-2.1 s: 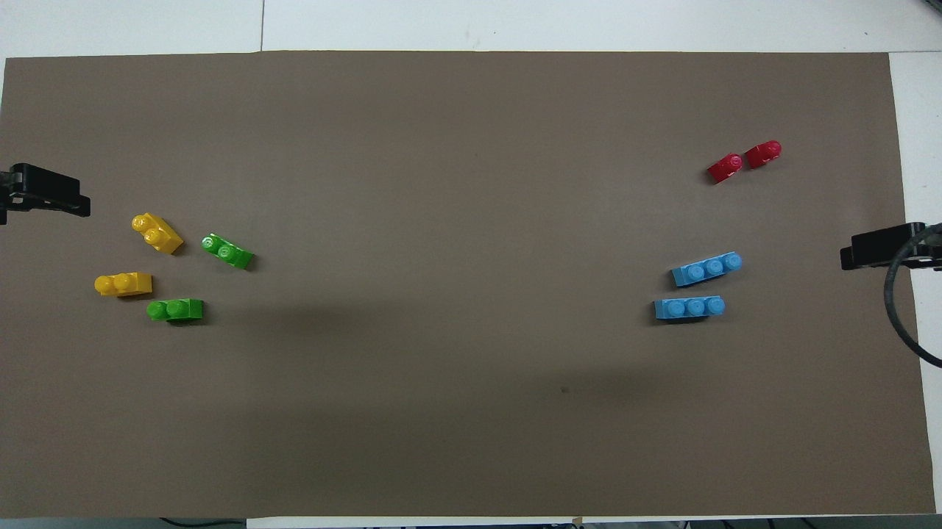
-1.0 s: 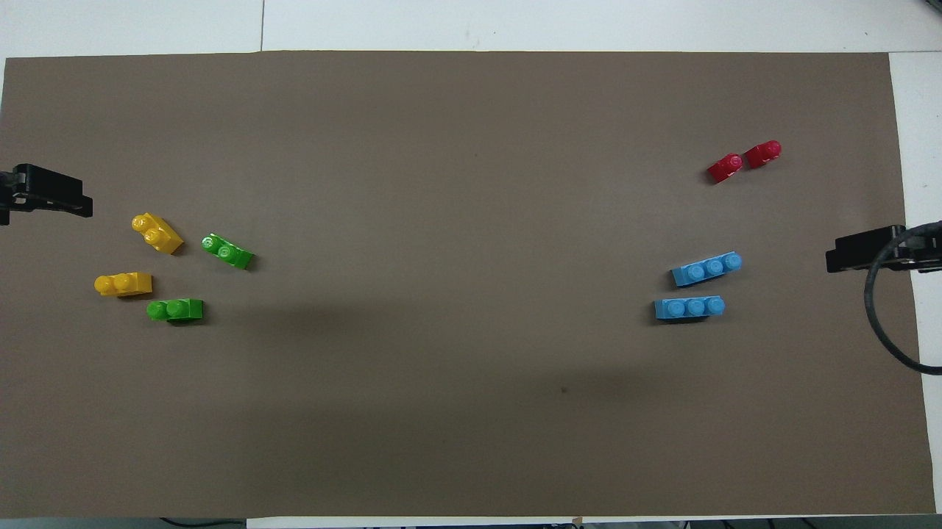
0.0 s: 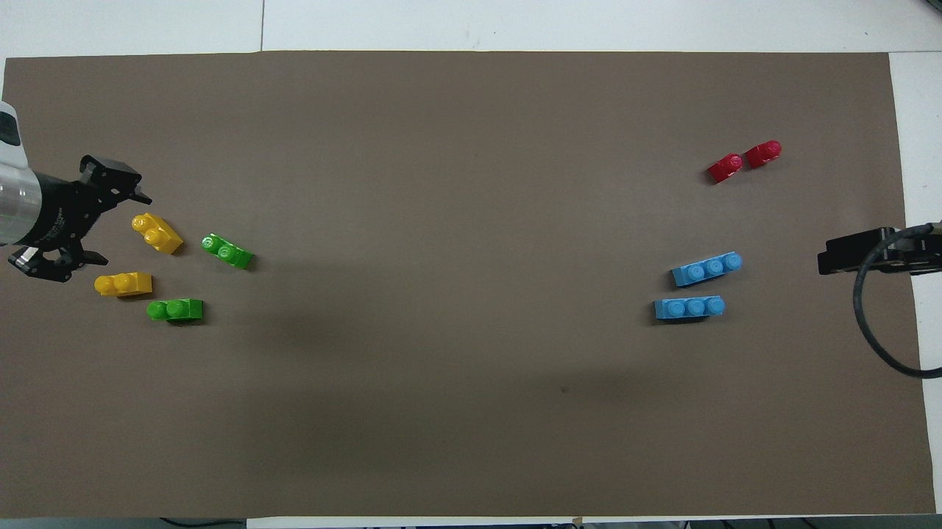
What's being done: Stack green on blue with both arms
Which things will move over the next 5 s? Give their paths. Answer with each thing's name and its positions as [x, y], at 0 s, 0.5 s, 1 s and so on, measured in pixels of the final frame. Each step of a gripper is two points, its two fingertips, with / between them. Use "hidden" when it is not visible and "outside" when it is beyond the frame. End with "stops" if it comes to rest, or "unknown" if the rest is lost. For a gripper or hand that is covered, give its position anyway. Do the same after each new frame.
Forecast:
robot's left gripper: [142, 199]/[101, 255] [171, 208]/[140, 262] [193, 206]/[168, 256] [210, 203]/[186, 250] [229, 213]/[205, 258] [231, 219]/[208, 264] [232, 221]/[210, 264] [231, 222]/[211, 263] [231, 219]/[210, 261] [229, 229]/[216, 255] [221, 228]/[213, 244]
robot's right gripper: [912, 264]/[826, 264] [893, 252]/[811, 250] [848, 242]/[777, 228] [786, 270]/[745, 219] [772, 263]/[746, 209] [767, 267]/[745, 214] [746, 269]/[724, 218] [742, 274]/[721, 224] [743, 285]/[722, 235] stops

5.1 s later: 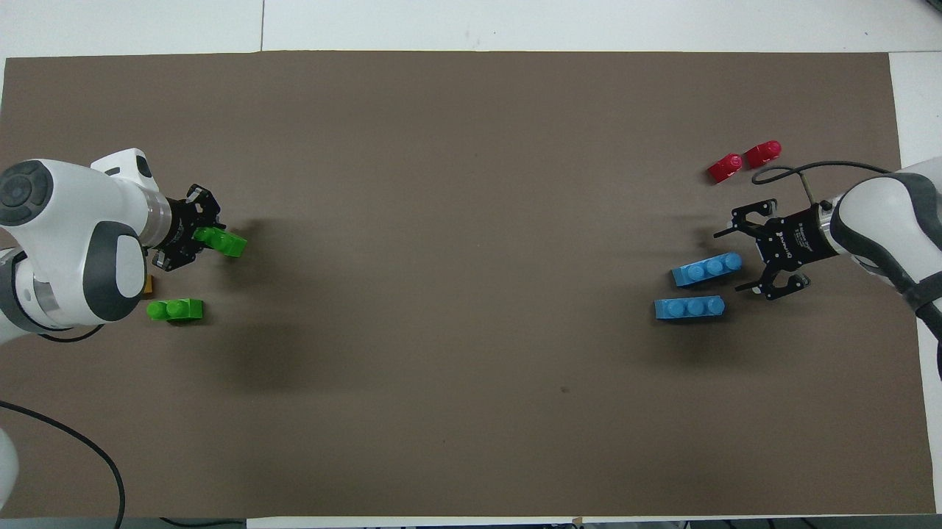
green toy brick: [219, 240] [196, 216] [194, 201] [233, 190] [238, 182] [237, 181] [242, 182] [280, 198] [356, 241] [406, 271] [435, 290]
blue toy brick: [706, 269] [706, 269] [706, 267] [695, 254] [604, 254] [520, 274] [483, 288] [473, 297] [465, 298] stops
robot's left gripper: [218, 224]/[210, 241] [196, 201]/[186, 219] [192, 188]/[182, 209] [229, 181]/[225, 204] [230, 174]/[229, 198] [229, 174]/[228, 198] [230, 174]/[229, 198] [265, 187]/[263, 210] [345, 231]/[343, 253] [395, 260]/[396, 282] [425, 286]/[427, 306]
robot's right gripper: [737, 285]/[717, 237] [734, 283]/[715, 239] [723, 271]/[716, 254] [720, 253]/[712, 234] [626, 261]/[618, 239] [531, 279]/[527, 258] [498, 297]/[496, 276] [492, 307]/[492, 287] [479, 308]/[480, 289] stops

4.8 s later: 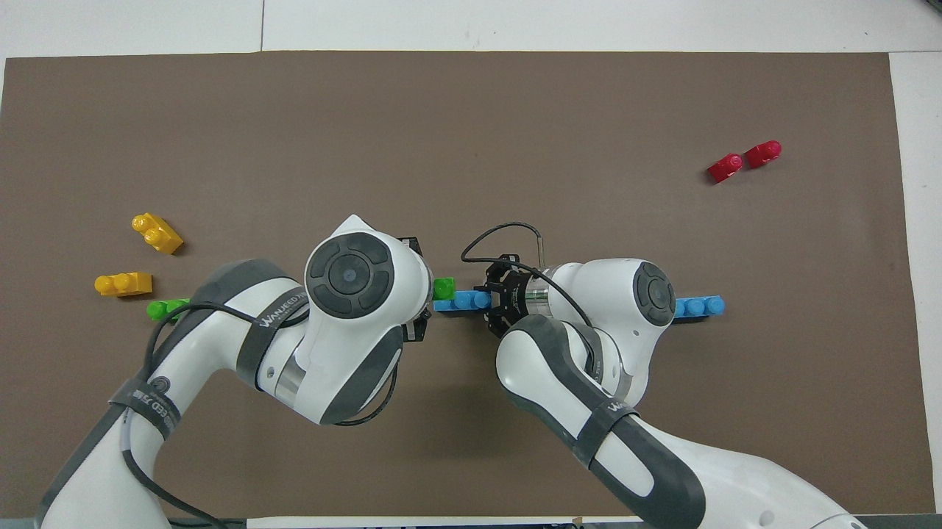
green toy brick: [433, 288] [440, 292] [446, 297] stops
robot's left gripper: [420, 279]/[421, 300] [426, 284]/[429, 304] [432, 287]/[435, 306] [437, 291]/[439, 311] [438, 291]/[439, 310] [414, 260]/[415, 314] [343, 223]/[342, 281] [285, 203]/[274, 260] [211, 185]/[181, 237] [139, 185]/[83, 220] [106, 181]/[35, 200]
robot's right gripper: [479, 309]/[479, 290] [479, 309]/[478, 290] [479, 309]/[478, 290] [479, 309]/[478, 290] [479, 309]/[478, 290] [485, 330]/[481, 284] [505, 320]/[504, 269] [562, 303]/[558, 252] [628, 284]/[610, 231] [723, 281]/[680, 236] [837, 264]/[773, 234]

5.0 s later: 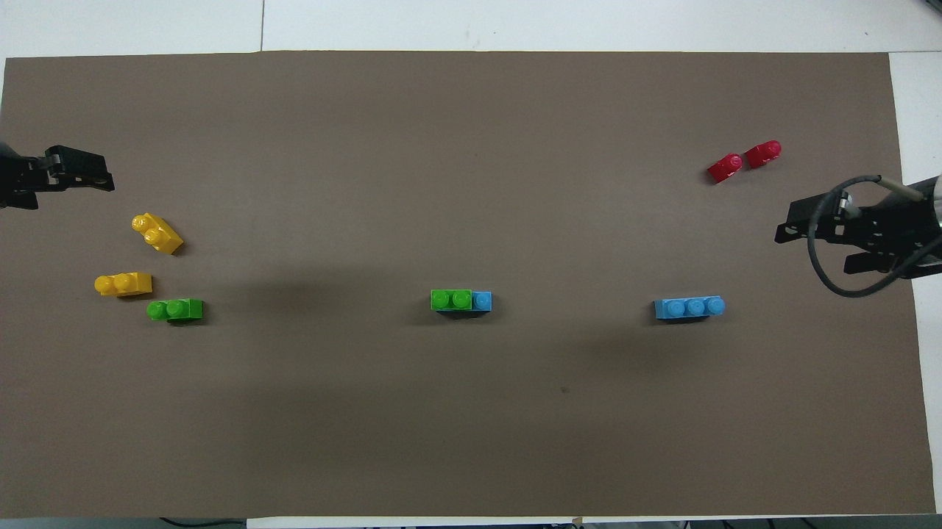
robot's left gripper: [105, 181]/[33, 199] [102, 185]/[27, 195] [104, 200]/[28, 209] [101, 211]/[24, 221] stops
robot's right gripper: [844, 263]/[779, 235] [916, 274]/[831, 269] [830, 281]/[748, 285] [808, 272]/[731, 274] [821, 263]/[744, 263] [831, 261]/[753, 260] [851, 239]/[775, 235] [862, 230]/[783, 227] [879, 230]/[799, 226] stops

